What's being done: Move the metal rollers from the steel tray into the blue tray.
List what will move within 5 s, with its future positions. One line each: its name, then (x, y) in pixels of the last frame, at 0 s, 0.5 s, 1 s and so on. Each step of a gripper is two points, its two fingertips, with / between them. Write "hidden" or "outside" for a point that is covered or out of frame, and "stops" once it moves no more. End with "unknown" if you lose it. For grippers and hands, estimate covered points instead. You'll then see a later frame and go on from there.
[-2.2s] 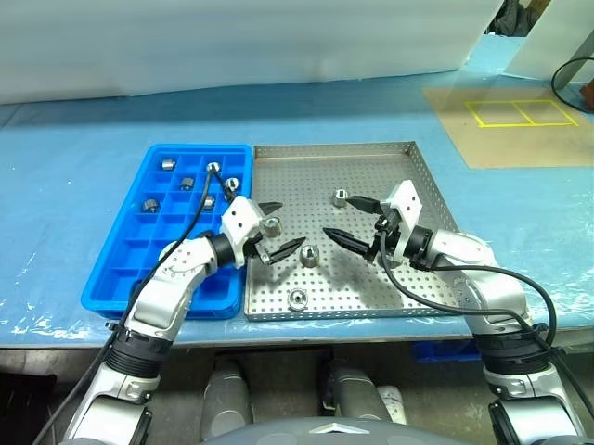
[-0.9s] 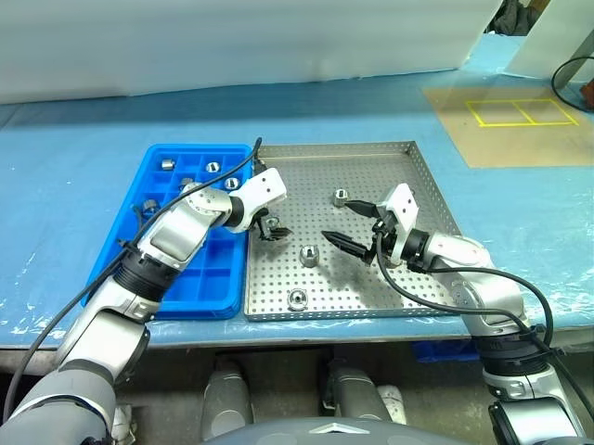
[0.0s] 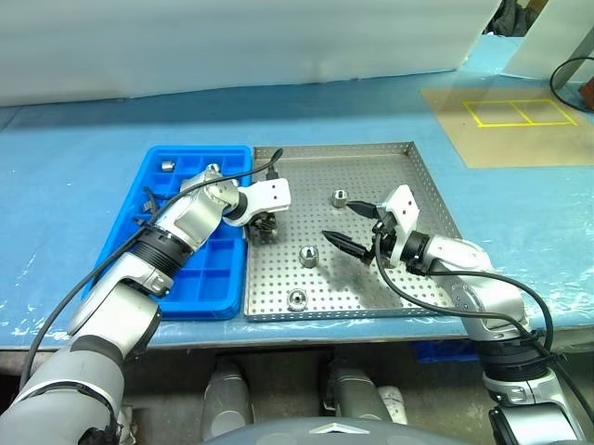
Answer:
metal roller: (268, 233) (262, 239) (260, 242) (259, 244) (257, 247) (271, 238) (298, 227) (307, 230) (296, 228) (291, 228) (293, 225)
metal roller: (309, 256) (309, 256) (309, 256) (308, 256) (307, 256) (308, 256) (317, 257) (325, 259) (318, 257) (314, 256) (312, 256)
metal roller: (297, 299) (298, 300) (298, 300) (297, 300) (295, 300) (296, 300) (304, 301) (311, 301) (306, 300) (301, 299) (300, 299)
metal roller: (390, 258) (390, 258) (390, 258) (389, 257) (387, 257) (389, 257) (399, 261) (408, 266) (401, 262) hidden hidden
metal roller: hidden (407, 195) (407, 195) (406, 194) (403, 194) (405, 194) (417, 199) (430, 203) (420, 200) (413, 197) (411, 196)
left gripper: (264, 220)/(274, 228) (280, 215)/(290, 236) (276, 217)/(281, 243) (265, 225)/(269, 246) (256, 234)/(263, 248) (262, 212)/(272, 223) (251, 179)/(265, 187) (235, 187)/(252, 198) (275, 195)/(294, 217) (291, 208)/(308, 235) (290, 217)/(304, 239)
right gripper: (346, 204)/(321, 232) (346, 204)/(321, 232) (345, 206)/(321, 234) (344, 207)/(319, 235) (343, 207)/(318, 235) (336, 206)/(313, 234) (320, 202)/(301, 232) (316, 201)/(299, 231) (332, 204)/(311, 233) (342, 209)/(319, 236) (347, 210)/(323, 237)

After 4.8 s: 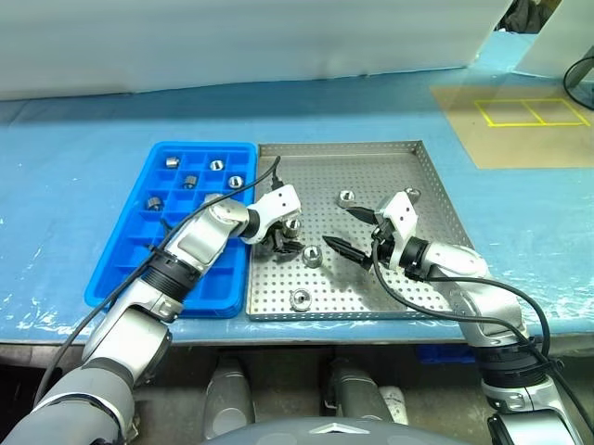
metal roller: (291, 227) (295, 221) (237, 176) (161, 211) (160, 238) (153, 241) (140, 249) (132, 255) (131, 256) (130, 256) (148, 244)
metal roller: (312, 256) (312, 256) (315, 256) (323, 258) (326, 259) (321, 258) (311, 256) (306, 256) (304, 253) (284, 216) (191, 202)
metal roller: (300, 299) (300, 299) (303, 300) (310, 300) (312, 300) (309, 300) (300, 299) (295, 299) (294, 299) (294, 299) (306, 299)
metal roller: (346, 198) (346, 198) (347, 198) hidden hidden (359, 201) (345, 198) (338, 198) (336, 197) (336, 197) (354, 200)
metal roller: hidden hidden (396, 261) (407, 265) (410, 266) (405, 264) (393, 258) (386, 255) (383, 254) (383, 254) (401, 261)
metal roller: (411, 196) (411, 196) (415, 198) (428, 202) (431, 204) (424, 201) (409, 196) (401, 193) (398, 193) (398, 193) (419, 199)
left gripper: (289, 221)/(304, 247) (291, 212)/(304, 227) (229, 173)/(250, 175) (154, 204)/(173, 200) (148, 230)/(174, 224) (218, 185)/(265, 188) (289, 210)/(311, 238) (295, 236)/(309, 269) (304, 240)/(313, 258) (279, 208)/(293, 219) (184, 197)/(201, 200)
right gripper: (346, 210)/(322, 236) (348, 210)/(324, 237) (333, 203)/(313, 232) (316, 202)/(301, 233) (315, 205)/(300, 236) (333, 215)/(317, 247) (355, 234)/(336, 265) (362, 240)/(341, 269) (365, 240)/(343, 268) (352, 229)/(332, 260) (324, 222)/(311, 255)

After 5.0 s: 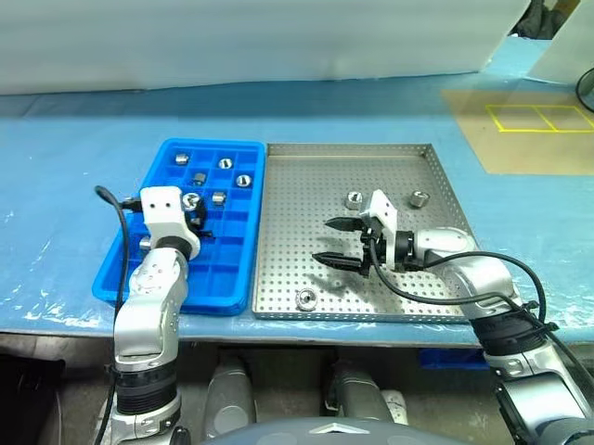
metal roller: (148, 244) hidden hidden (136, 252) (136, 252) (137, 251) (136, 252) (140, 248) (160, 238) (159, 238) (173, 233)
metal roller: (191, 202) (187, 214) hidden hidden (173, 228) (173, 228) (173, 228) (177, 225) (196, 218) (195, 218) (207, 213)
metal roller: (306, 299) (311, 299) (304, 299) (298, 299) (298, 297) (298, 285) (305, 247) (236, 205) (173, 248) (169, 266) hidden
metal roller: (354, 200) (358, 201) (350, 199) (343, 197) (342, 197) (342, 197) (342, 197) (346, 198) hidden hidden (376, 205)
metal roller: (401, 261) (406, 265) (398, 261) (389, 257) (388, 257) (389, 257) (388, 257) hidden (410, 266) (413, 265) (420, 268)
metal roller: (419, 199) (426, 202) (416, 198) (406, 195) (405, 194) (405, 195) (404, 194) (410, 196) (432, 205) (431, 204) (440, 207)
left gripper: (184, 197)/(201, 200) (198, 213)/(214, 221) (256, 227)/(266, 247) (315, 241)/(319, 273) (307, 272)/(306, 301) (308, 272)/(308, 297) (309, 234)/(319, 254) (226, 198)/(249, 199) (164, 242)/(185, 242) (159, 259)/(181, 257) (177, 237)/(216, 242)
right gripper: (324, 222)/(311, 255) (324, 225)/(311, 257) (340, 231)/(324, 262) (356, 237)/(337, 267) (359, 240)/(340, 270) (359, 238)/(339, 267) (357, 235)/(338, 265) (335, 226)/(319, 257) (317, 223)/(306, 255) (329, 181)/(312, 210) (350, 181)/(328, 206)

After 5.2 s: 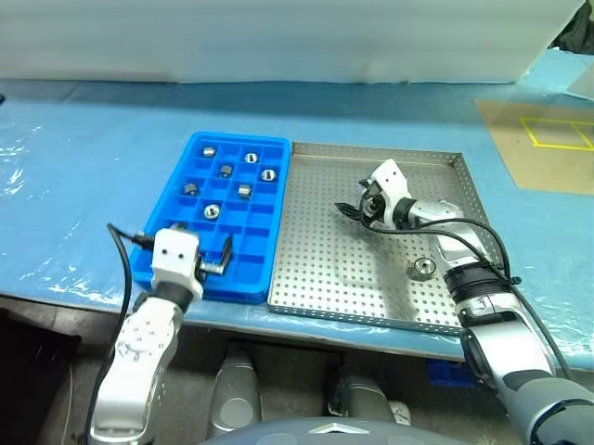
metal roller: (178, 231) (167, 237) hidden hidden hidden (153, 243) (153, 243) (153, 243) (154, 243) (152, 243) (159, 240)
metal roller: (212, 211) hidden (191, 221) (191, 221) (190, 221) (189, 221) (189, 221) (189, 221) (189, 221) (188, 221) (195, 219)
metal roller: (376, 205) (369, 201) (357, 199) (352, 196) (349, 194) (346, 191) (347, 190) (349, 189) (345, 189) (326, 168) (288, 167)
metal roller: (423, 269) (416, 265) (407, 260) (404, 259) stops
metal roller: (444, 209) (434, 204) (424, 199) (421, 198) (420, 198) (420, 197) (420, 197) (420, 197) (421, 198) hidden hidden
left gripper: (184, 229)/(230, 236) (235, 187)/(274, 210) (272, 187)/(305, 218) (280, 193)/(309, 224) (280, 199)/(309, 229) (280, 202)/(308, 232) (280, 201)/(308, 231) (282, 201)/(309, 231) (283, 204)/(311, 234) (259, 201)/(292, 227) (226, 216)/(266, 236)
right gripper: (358, 182)/(335, 204) (370, 181)/(344, 201) (374, 194)/(353, 208) (368, 192)/(350, 204) (362, 187)/(344, 198) (356, 182)/(339, 193) (353, 177)/(333, 188) (349, 173)/(328, 186) (342, 178)/(328, 194) (328, 159)/(311, 174) (292, 159)/(274, 174)

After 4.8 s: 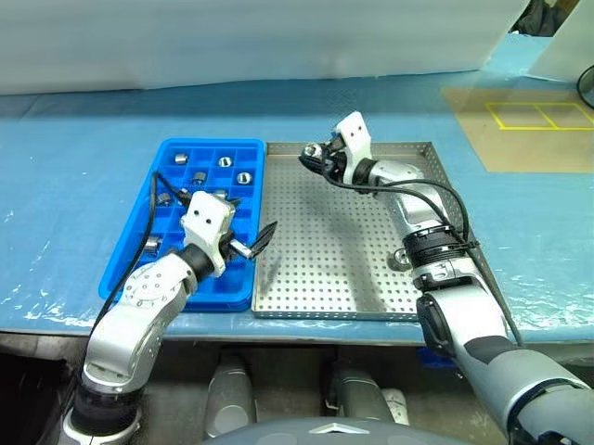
metal roller: (151, 244) (170, 235) (185, 228) (185, 228) (170, 234) (150, 245) (148, 247) (149, 247) (157, 243) (172, 234) (171, 234)
metal roller: (187, 222) (205, 214) (220, 210) (219, 210) (205, 215) (185, 222) (183, 223) (183, 223) (191, 220) (205, 214) (205, 214)
metal roller: (313, 152) (250, 188) (236, 228) (232, 236) (230, 239) hidden hidden hidden hidden (225, 241) (229, 239)
metal roller: (402, 259) hidden (434, 275) (432, 275) (418, 267) (400, 256) (395, 257) (376, 240) (318, 201) (265, 197) (260, 210)
metal roller: hidden (439, 206) (458, 215) (458, 216) hidden hidden (411, 196) (411, 196) hidden (438, 206) (437, 206)
left gripper: (240, 199)/(278, 222) (205, 242)/(248, 257) (196, 261)/(239, 274) (207, 250)/(249, 265) (248, 217)/(284, 241) (283, 211)/(309, 243) (290, 212)/(315, 246) (282, 214)/(308, 246) (255, 224)/(287, 251) (229, 235)/(265, 258) (236, 232)/(271, 255)
right gripper: (318, 145)/(299, 158) (252, 181)/(237, 197) (237, 219)/(228, 240) (246, 210)/(237, 241) (323, 197)/(309, 225) (389, 226)/(370, 248) (402, 245)/(384, 262) (377, 230)/(364, 245) (319, 192)/(305, 207) (266, 187)/(254, 204) (288, 196)/(275, 212)

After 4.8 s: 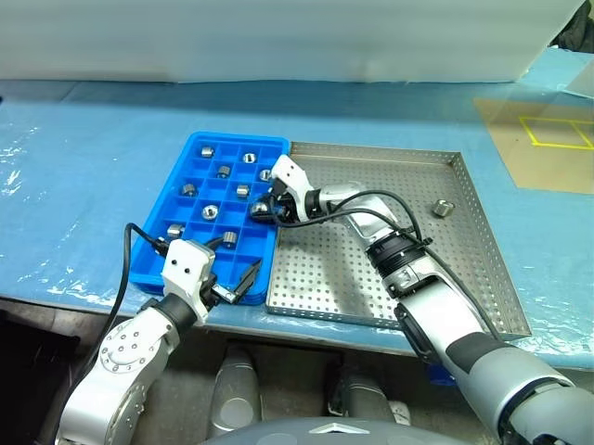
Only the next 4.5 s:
metal roller: (175, 231) (164, 238) (152, 244) (149, 245) (151, 244) (171, 235) (189, 227) (182, 230) (163, 240) (144, 249)
metal roller: (210, 212) (198, 217) (186, 222) (184, 222) (185, 222) (205, 215) (223, 209) (217, 212) (199, 218) (180, 225)
metal roller: hidden hidden hidden hidden hidden (185, 267) (201, 260) hidden hidden hidden
metal roller: (443, 209) (429, 203) (415, 197) (389, 186) (349, 171) (283, 213) (259, 258) (249, 275) (236, 280) (223, 285)
left gripper: (224, 238)/(261, 260) (254, 222)/(286, 247) (284, 205)/(311, 235) (281, 206)/(310, 235) (264, 211)/(295, 238) (227, 250)/(263, 272) (206, 265)/(243, 286) (217, 248)/(251, 271) (241, 225)/(272, 250) (264, 203)/(293, 229)
right gripper: (260, 199)/(250, 217) (329, 190)/(314, 205) (399, 182)/(378, 193) (390, 176)/(371, 186) (353, 164)/(336, 175) (285, 204)/(274, 223) (254, 241)/(252, 268) (274, 240)/(269, 267) (317, 223)/(302, 247) (360, 206)/(336, 227)

